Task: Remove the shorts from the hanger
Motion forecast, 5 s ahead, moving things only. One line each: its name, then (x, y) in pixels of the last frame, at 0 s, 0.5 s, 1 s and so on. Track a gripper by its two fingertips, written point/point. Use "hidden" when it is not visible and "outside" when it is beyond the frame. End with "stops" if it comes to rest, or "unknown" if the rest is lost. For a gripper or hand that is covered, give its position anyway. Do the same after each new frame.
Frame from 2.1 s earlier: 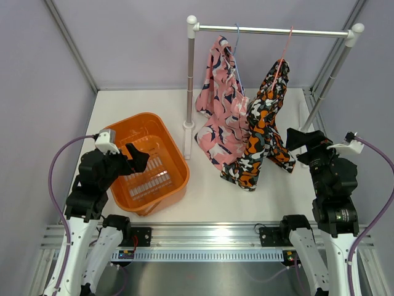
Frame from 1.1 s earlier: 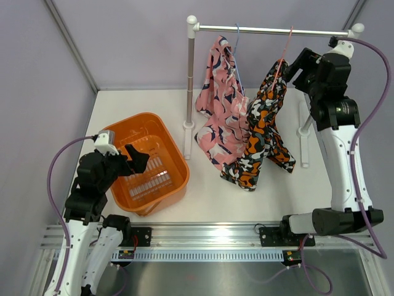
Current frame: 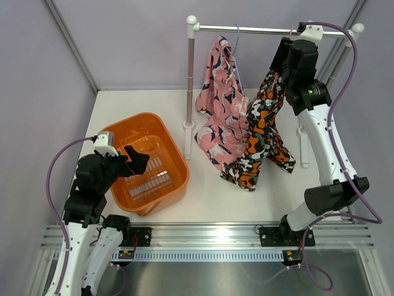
orange and black camouflage shorts: (261, 133) (262, 133) (263, 131) (264, 132) (270, 140) (278, 168) (281, 199) (282, 203) (285, 204) (288, 207) (289, 207)
pink wire hanger: (278, 73) (279, 72) (281, 72) (285, 72) (294, 84) (294, 111) (287, 149) (286, 157) (289, 160) (294, 160) (297, 162)
robot's left gripper: (128, 156)/(148, 155) (128, 156)/(148, 155) (128, 156)/(148, 155) (128, 156)/(148, 155) (128, 156)/(148, 155) (131, 156)/(151, 156) (166, 155)/(183, 162) (216, 137)/(236, 147) (246, 141)/(266, 153) (253, 147)/(263, 152) (255, 142)/(256, 142)
robot's right gripper: (279, 57)/(294, 60) (280, 56)/(290, 58) (284, 58)/(284, 58) (289, 57)/(289, 57) (302, 58)/(302, 58) (292, 91)/(293, 91) (277, 138)/(277, 138) (272, 146)/(273, 146) (280, 148)/(280, 148) (285, 147)/(285, 147) (292, 147)/(292, 147)

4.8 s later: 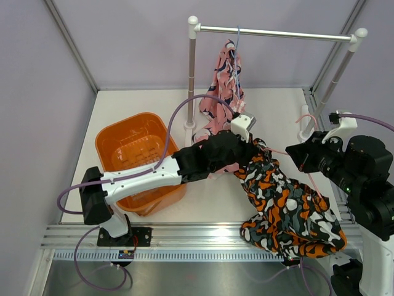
orange and black camouflage shorts: (289, 207) (290, 207) (292, 207) (293, 208) (292, 207) (289, 215) (290, 223) (237, 188) (234, 185) (226, 196) (159, 131)
pink wire hanger: (296, 161) (300, 164) (304, 166) (306, 168) (307, 166) (300, 158) (298, 131) (301, 117) (310, 110) (308, 111) (307, 113)
robot's left gripper: (256, 147)/(257, 148) (256, 139)/(257, 140) (260, 138)/(261, 138) (252, 138)/(258, 141) (241, 140)/(250, 144) (252, 153)/(252, 153) (258, 189)/(258, 190) (182, 113)/(182, 113) (191, 110)/(191, 111) (230, 159)/(230, 159) (108, 44)/(109, 44)
robot's right gripper: (288, 147)/(288, 147) (295, 148)/(295, 148) (303, 150)/(303, 150) (305, 153)/(306, 153) (310, 151)/(310, 151) (306, 143)/(306, 143) (301, 113)/(302, 113) (313, 93)/(313, 93) (325, 82)/(325, 82) (319, 80)/(319, 80) (320, 80)/(320, 80)

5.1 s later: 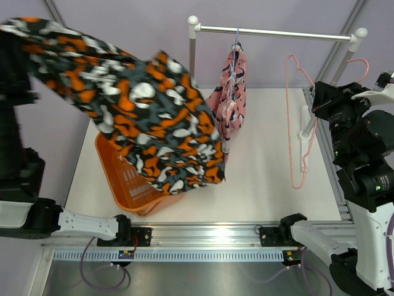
orange and black camouflage shorts: (135, 106) (115, 127) (142, 144) (135, 145) (145, 162) stops
pink wire hanger: (307, 114) (307, 123) (306, 130) (304, 132) (297, 133) (291, 125) (291, 110) (293, 82) (291, 73) (295, 78) (296, 77)
robot's left gripper: (6, 26)/(7, 26) (94, 65)/(95, 65) (137, 51)/(138, 51) (87, 68)/(88, 68) (134, 137)/(134, 137) (133, 159)/(146, 144) (133, 126)/(151, 121) (141, 137)/(159, 138) (142, 143)/(162, 145) stops
robot's right gripper: (319, 82)/(319, 82) (316, 92)/(317, 92) (319, 100)/(319, 100) (314, 101)/(314, 101) (303, 102)/(303, 102) (288, 96)/(288, 96) (286, 84)/(286, 83) (291, 54)/(291, 54) (289, 51)/(289, 51) (292, 56)/(295, 57) (291, 59)/(304, 62)

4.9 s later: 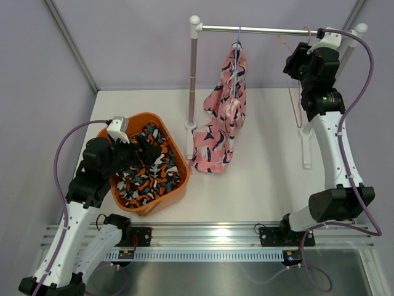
pink shark-print shorts: (222, 114) (222, 114) (222, 114) (222, 114) (222, 114) (221, 113) (222, 113) (225, 108) (239, 140) (250, 171) (250, 182)
pink wire hanger: (296, 77) (296, 77) (295, 76) (294, 75) (292, 75) (291, 75) stops
blue wire hanger: (235, 70) (235, 70) (235, 70) hidden hidden hidden hidden (246, 68) (261, 93) (273, 123) (269, 132)
robot's left gripper: (142, 145)/(161, 148) (142, 146)/(161, 149) (141, 146)/(161, 149) (142, 148)/(161, 150) (142, 148)/(161, 150) (142, 148)/(161, 150) (142, 147)/(161, 150) (142, 148)/(161, 150) (150, 143)/(168, 146) (182, 121)/(200, 130) (226, 121)/(245, 128)
robot's right gripper: (289, 59)/(301, 62) (291, 56)/(304, 61) (226, 62)/(241, 62) (226, 57)/(239, 57) (228, 55)/(236, 56) (230, 57)/(235, 57) (237, 53)/(237, 53) (244, 46)/(244, 46) (256, 75)/(256, 75) (268, 107)/(268, 107) (261, 118)/(261, 118)

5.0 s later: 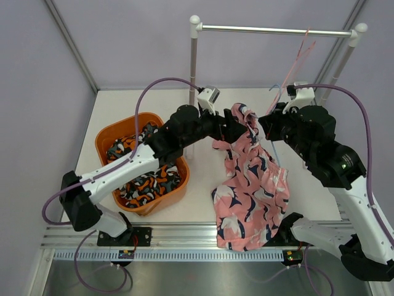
pink shark-print shorts: (250, 183) (251, 186) (251, 186) (256, 190) (260, 197) (263, 218) (212, 166) (135, 107) (141, 140) (145, 157) (144, 163)
blue wire hanger: (269, 132) (271, 134) (271, 134) (270, 137) (270, 137) (264, 127) (272, 109) (273, 115) (276, 121) (275, 125) (272, 124)
robot's left gripper: (228, 120)/(246, 127) (240, 116)/(257, 121) (243, 119)/(243, 119) (227, 104)/(227, 104) (235, 122)/(235, 122) (249, 155)/(249, 155) (184, 90)/(184, 90) (50, 16)/(50, 16) (141, 81)/(141, 81) (140, 151)/(140, 151) (141, 163)/(151, 150)
robot's right gripper: (262, 119)/(262, 119) (265, 122)/(265, 122) (265, 124)/(265, 124) (267, 126)/(267, 126) (270, 125)/(270, 125) (267, 106)/(267, 106) (277, 84)/(277, 84) (278, 91)/(278, 91) (282, 99)/(282, 99) (280, 103)/(280, 103) (275, 103)/(275, 103)

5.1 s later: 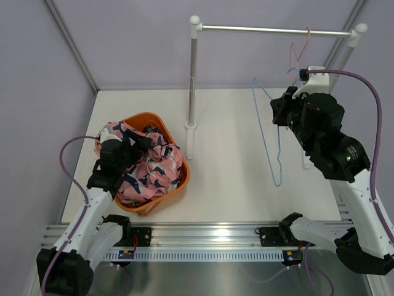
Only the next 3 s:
blue wire hanger: (272, 123) (270, 103) (266, 79) (262, 72) (263, 78) (268, 75) (265, 74)
robot's left gripper: (138, 152)/(150, 139) (132, 128)/(149, 122) (137, 134)/(154, 134) (138, 135)/(156, 137) (138, 135)/(156, 137) (138, 136)/(156, 138) (138, 142)/(158, 146)
robot's right gripper: (274, 101)/(274, 101) (276, 79)/(276, 79) (264, 57)/(264, 57) (259, 55)/(259, 55) (256, 59)/(263, 59) (258, 69)/(281, 71) (266, 121)/(287, 124)

